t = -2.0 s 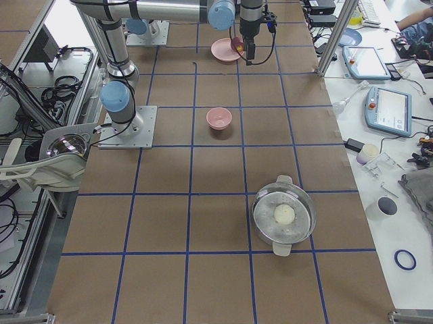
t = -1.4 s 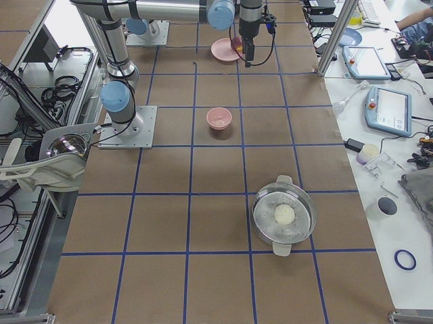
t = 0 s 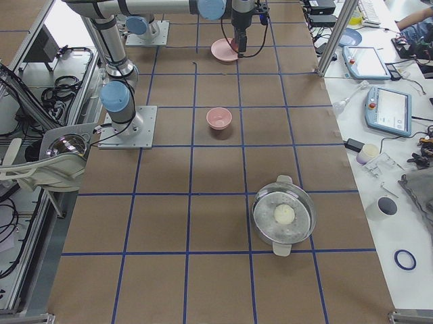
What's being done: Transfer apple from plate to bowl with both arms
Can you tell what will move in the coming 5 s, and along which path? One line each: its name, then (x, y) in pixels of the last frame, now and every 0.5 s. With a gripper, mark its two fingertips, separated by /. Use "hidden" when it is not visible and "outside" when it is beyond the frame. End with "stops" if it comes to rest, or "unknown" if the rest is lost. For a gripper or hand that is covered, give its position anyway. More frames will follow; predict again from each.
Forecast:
right gripper: (241, 57)/(241, 53) (241, 58)/(241, 53) (241, 59)/(241, 54) (241, 59)/(241, 55) (241, 59)/(241, 54) (241, 59)/(241, 54) (242, 67)/(243, 63) (243, 80)/(245, 75) (244, 93)/(247, 88) (239, 111)/(242, 106) (231, 127)/(235, 124)
left gripper: outside outside outside outside outside outside outside outside (238, 18)/(246, 22) (237, 26)/(245, 30) (235, 37)/(243, 41)

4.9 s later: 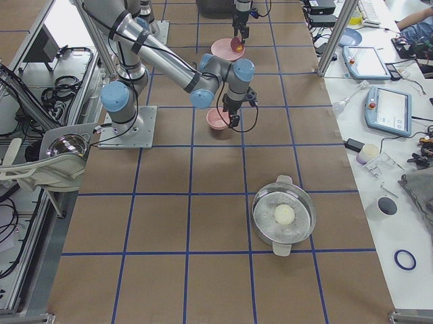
red-yellow apple: (237, 45) (237, 44) (238, 43) (239, 33) (240, 24) hidden hidden hidden hidden hidden (227, 82)
pink bowl: (219, 118) (218, 117) (218, 116) (222, 102) (226, 85) stops
right gripper: (231, 128)/(235, 124) (227, 127)/(231, 124) (224, 126)/(227, 125) (228, 114)/(232, 112) (233, 99)/(236, 97) (234, 96)/(237, 94) (235, 96)/(238, 94) (235, 97)/(239, 93) (244, 89)/(246, 84) (246, 82)/(247, 78) (247, 76)/(248, 72)
left gripper: (235, 37)/(244, 41) (235, 39)/(243, 43) (235, 39)/(242, 43) (236, 30)/(243, 34) (237, 20)/(244, 24) (236, 23)/(242, 27) (235, 30)/(238, 34) (234, 36)/(235, 40) (228, 44)/(229, 49) (227, 58)/(228, 63) (227, 73)/(229, 78)

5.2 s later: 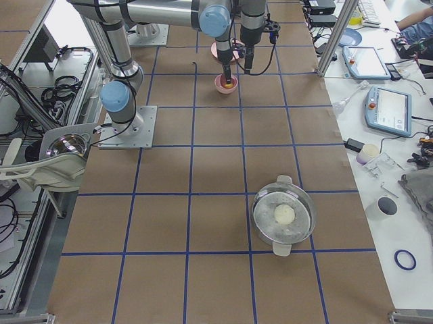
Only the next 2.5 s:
right gripper: (247, 74)/(248, 70) (245, 70)/(246, 66) (244, 67)/(245, 62) (242, 62)/(243, 57) (238, 56)/(239, 52) (235, 50)/(235, 46)
left gripper: (227, 78)/(229, 84) (227, 78)/(229, 83) (232, 64)/(233, 70) (236, 53)/(237, 58) outside outside

